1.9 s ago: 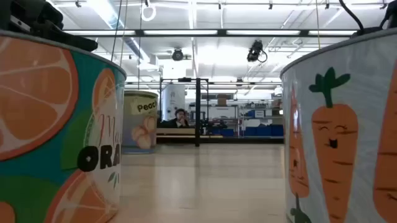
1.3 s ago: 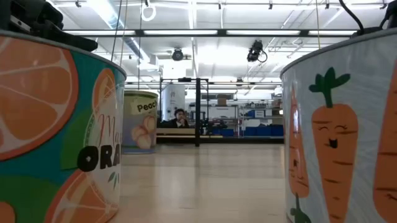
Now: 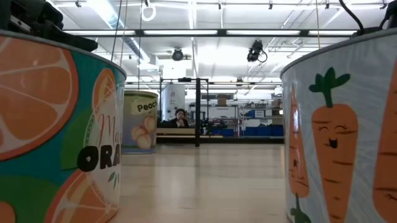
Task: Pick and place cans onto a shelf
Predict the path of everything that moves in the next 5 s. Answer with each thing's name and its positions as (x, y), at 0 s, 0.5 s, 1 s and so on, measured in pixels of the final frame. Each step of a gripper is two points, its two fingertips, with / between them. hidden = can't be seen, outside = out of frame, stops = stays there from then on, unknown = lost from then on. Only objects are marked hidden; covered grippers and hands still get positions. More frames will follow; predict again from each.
peach can: (139, 122) (139, 122) (139, 122) (139, 122) (139, 122) (139, 122) (139, 115) (140, 98) (140, 81) (125, 82) (155, 98)
robot's left gripper: (98, 46)/(96, 45) (98, 46)/(96, 45) (103, 21)/(102, 18) (109, 9)/(109, 8) (117, 42)/(114, 36) (127, 73)/(120, 56) (138, 104)/(123, 100) (151, 112)/(142, 111) (150, 77)/(139, 73) (136, 82)/(129, 81) (165, 95)/(157, 96)

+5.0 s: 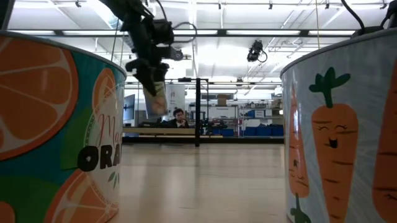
peach can: (155, 98) (161, 102) (168, 107) (173, 110) stops
robot's left gripper: (165, 95)/(157, 96) (180, 97)/(171, 99) (185, 85)/(178, 88) (163, 52)/(165, 38) outside outside outside outside outside outside outside

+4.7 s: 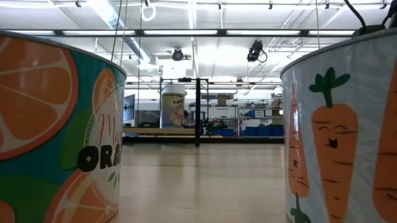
peach can: hidden hidden hidden (138, 66) (158, 74) (175, 101) (181, 104) (180, 110) stops
robot's left gripper: outside outside (93, 70)/(65, 55) (147, 56)/(151, 51) (162, 74)/(171, 72) (173, 98)/(184, 95) (179, 101)/(188, 97) (180, 104)/(188, 101) (180, 104)/(188, 101) (177, 95)/(186, 94) (180, 62)/(190, 52)

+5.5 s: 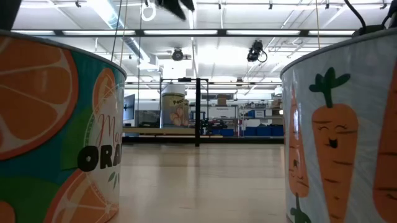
robot's left gripper: (185, 16)/(193, 7) outside outside outside outside outside outside outside outside outside outside
robot's right gripper: (352, 64)/(353, 64) (351, 64)/(352, 64) (328, 55)/(328, 55) (313, 62)/(313, 62) (381, 52)/(375, 63) outside outside outside outside outside/(376, 92) (189, 79)/(206, 89)

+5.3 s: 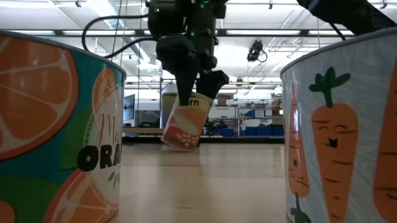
corn can: (187, 121) (183, 122) (176, 123) (165, 123) (161, 123) (161, 123) (161, 123) (164, 123) (169, 120) (158, 120) (156, 122)
robot's left gripper: outside outside outside outside (104, 5)/outside (156, 42)/(134, 28) (167, 82)/(145, 75) (170, 100)/(149, 99) (181, 108)/(165, 106) (164, 103)/(150, 100) (151, 76)/(143, 69)
robot's right gripper: (184, 95)/(203, 105) (179, 85)/(197, 97) (208, 103)/(208, 101) (199, 72)/(202, 72) outside/(231, 12) outside outside outside outside outside outside

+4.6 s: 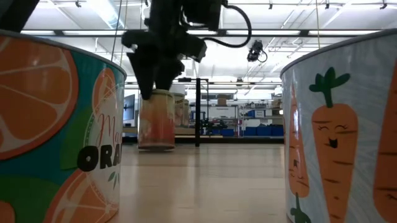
corn can: (156, 120) (156, 123) (156, 123) (156, 123) (167, 123) (173, 123) (159, 89) (137, 74) (133, 88) (136, 100) (137, 103)
robot's left gripper: (159, 100)/(144, 96) (149, 66)/(146, 59) (141, 68)/(144, 61) (138, 100)/(132, 96) (161, 112)/(157, 109) (183, 114)/(184, 110) (172, 92)/(175, 81) (124, 63)/(130, 58) (134, 92)/(145, 91) (131, 98)/(146, 95) (135, 99)/(148, 96)
robot's right gripper: outside outside outside/(295, 7) outside/(287, 2) outside outside outside outside outside stops

